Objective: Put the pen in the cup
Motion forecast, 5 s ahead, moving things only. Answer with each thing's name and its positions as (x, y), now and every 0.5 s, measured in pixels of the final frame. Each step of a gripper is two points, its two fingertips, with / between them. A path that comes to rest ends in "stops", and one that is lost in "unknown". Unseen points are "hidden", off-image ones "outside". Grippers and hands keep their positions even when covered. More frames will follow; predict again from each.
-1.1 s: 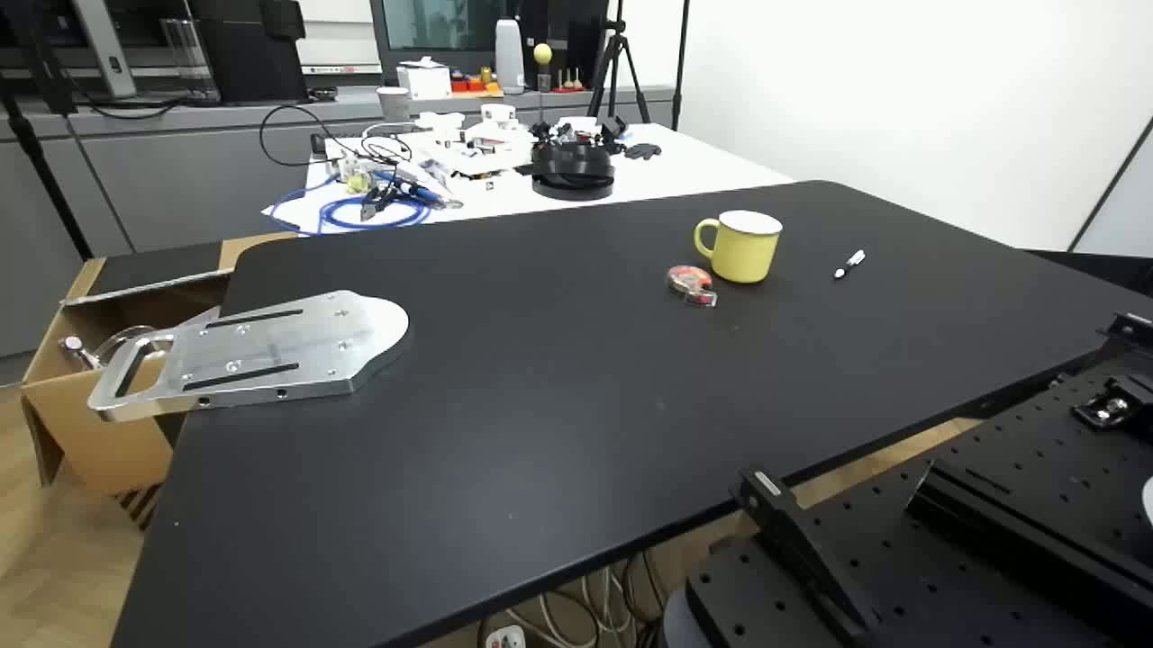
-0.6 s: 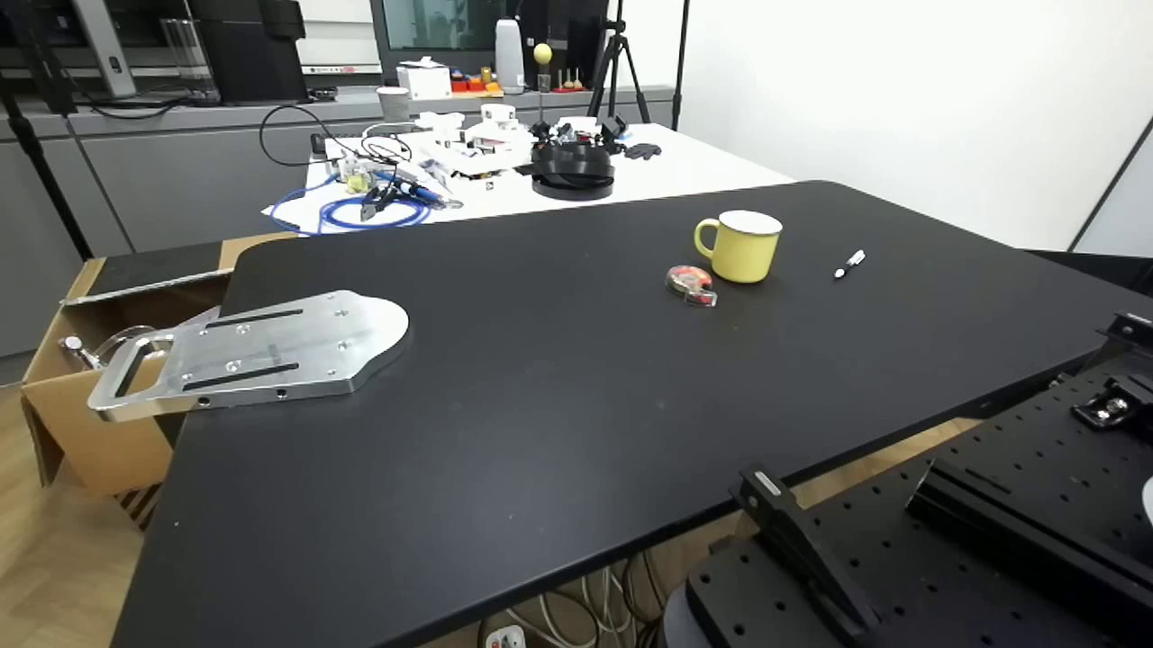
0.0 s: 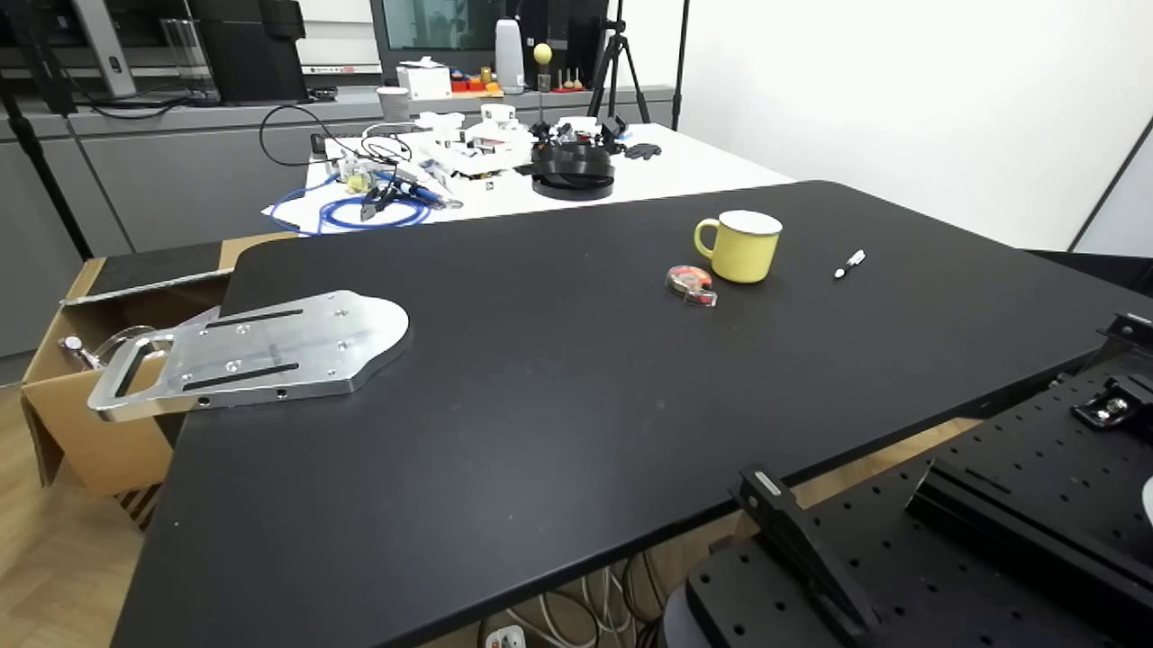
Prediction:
gripper: outside outside outside outside (930, 27)/(861, 22) (941, 137)/(882, 129) (921, 210)/(863, 197) (908, 243)/(848, 232) (881, 261)/(823, 252) (863, 274)/(813, 263) (848, 271)/(826, 265)

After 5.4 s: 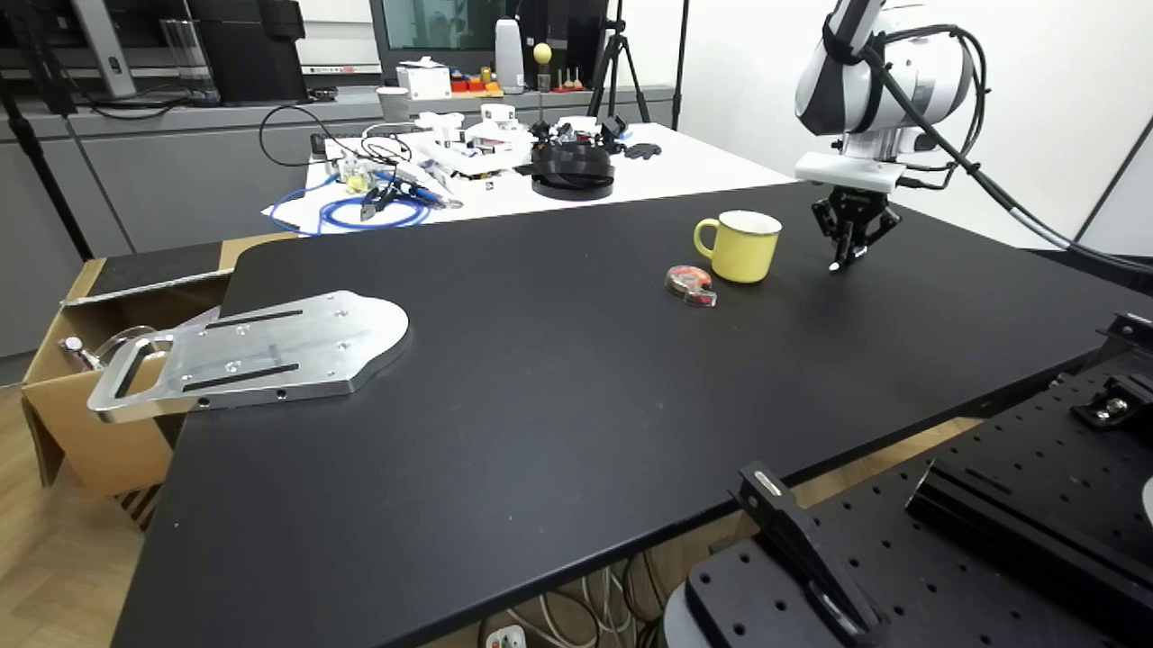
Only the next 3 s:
black and white pen: (847, 259) (822, 213) (759, 148) (727, 136) (735, 158) (754, 199) (738, 228)
gripper: (847, 263)/(840, 262) (823, 219)/(816, 217) (750, 142)/(744, 140) (725, 132)/(720, 130) (734, 158)/(729, 156) (753, 198)/(748, 196) (758, 189)/(736, 178)

